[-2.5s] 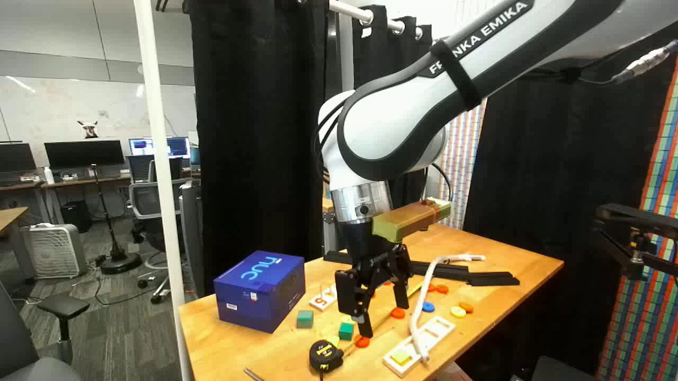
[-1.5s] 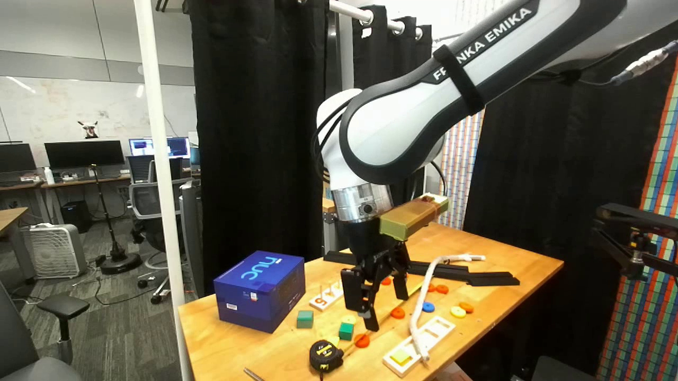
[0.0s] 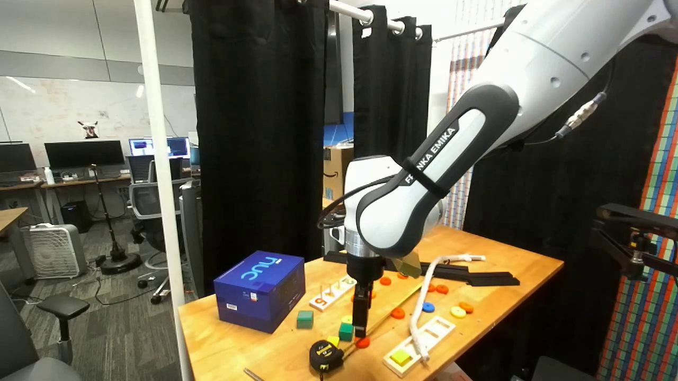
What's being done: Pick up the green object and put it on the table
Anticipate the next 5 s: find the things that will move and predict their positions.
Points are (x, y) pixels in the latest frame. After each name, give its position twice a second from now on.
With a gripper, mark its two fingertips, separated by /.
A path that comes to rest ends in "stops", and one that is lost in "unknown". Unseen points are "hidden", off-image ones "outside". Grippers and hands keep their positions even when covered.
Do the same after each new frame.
green block: (346, 331) (346, 331) (346, 331) (346, 331) (346, 331) (346, 331) (346, 330) (346, 326) (352, 322) (372, 323) (392, 332)
gripper: (364, 306)/(360, 334) (363, 309)/(359, 334) (357, 309)/(353, 331) (357, 312)/(353, 333) (353, 312)/(348, 332) (352, 315)/(346, 336) (349, 321)/(346, 334) (348, 322)/(345, 330) (354, 317)/(350, 326) (378, 319)/(372, 327) (400, 331)/(391, 337)

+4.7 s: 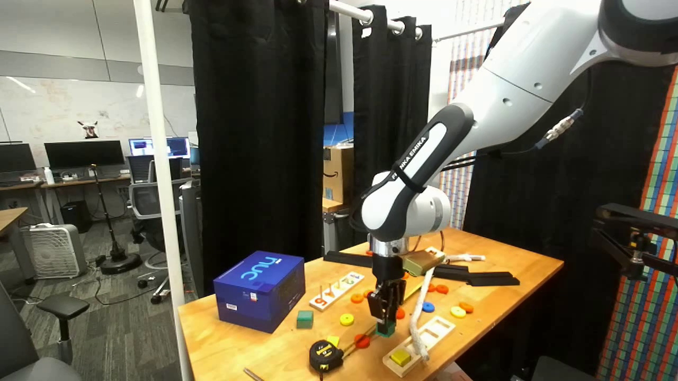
green block: (386, 327) (398, 337) (405, 342) (412, 346) (415, 345) (414, 340) (413, 335) (412, 334) (413, 336) (415, 342) (414, 343)
gripper: (391, 325)/(383, 332) (404, 336)/(396, 342) (415, 345)/(405, 350) (420, 349)/(409, 354) (424, 347)/(413, 351) (426, 344)/(414, 347) (418, 333)/(406, 336) (418, 333)/(406, 336) (419, 334)/(407, 337) (423, 340)/(411, 343) (434, 342)/(408, 349)

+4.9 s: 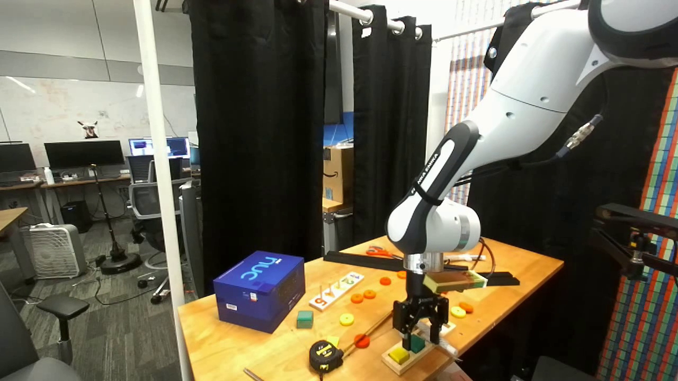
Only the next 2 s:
gripper: (433, 342)/(409, 349) (436, 334)/(407, 340) (454, 307)/(423, 314) (483, 279)/(456, 293) (503, 253)/(485, 269)

